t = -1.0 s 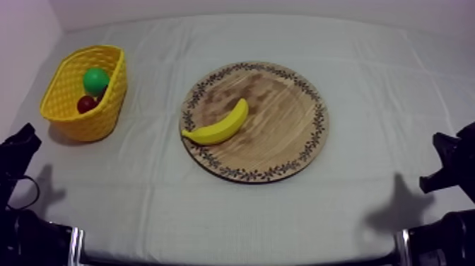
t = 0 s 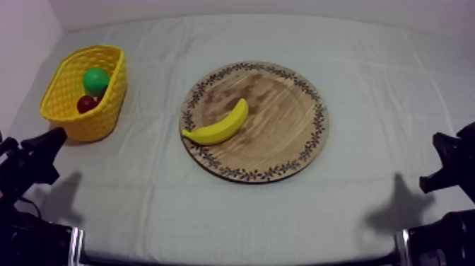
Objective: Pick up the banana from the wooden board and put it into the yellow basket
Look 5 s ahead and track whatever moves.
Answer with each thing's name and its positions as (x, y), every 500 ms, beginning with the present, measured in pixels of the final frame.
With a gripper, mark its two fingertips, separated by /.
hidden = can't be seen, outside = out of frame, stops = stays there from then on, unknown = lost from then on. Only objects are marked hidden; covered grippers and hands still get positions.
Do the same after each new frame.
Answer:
yellow banana: (223, 128) (223, 128) (223, 128) (223, 128) (223, 128) (223, 128) (223, 128) (223, 128) (223, 126) (218, 125) (211, 99)
robot's left gripper: (67, 135)/(68, 135) (73, 119)/(73, 119) (118, 61)/(118, 61) (215, 68)/(216, 69) (195, 59)/(235, 98) (197, 80)/(239, 125) (194, 111)/(225, 148) (200, 116)/(227, 149) (212, 121)/(228, 138) (213, 122)/(223, 133) (211, 86)/(228, 96)

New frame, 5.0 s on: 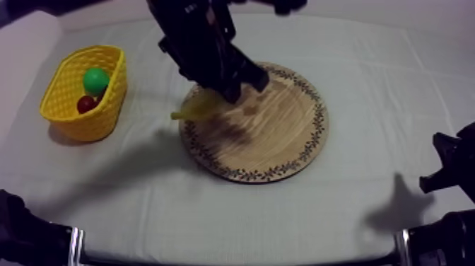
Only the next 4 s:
yellow banana: (211, 99) (157, 72) (103, 46) (61, 44) (69, 72) (84, 89) (89, 91) stops
robot's left gripper: (211, 86)/(228, 96) (183, 53)/(202, 58) (109, 37)/(125, 36) (51, 42)/(65, 38) (70, 67)/(83, 64) (79, 89)/(102, 88) (68, 85)/(102, 80) (59, 85)/(79, 81) (57, 116)/(59, 116)

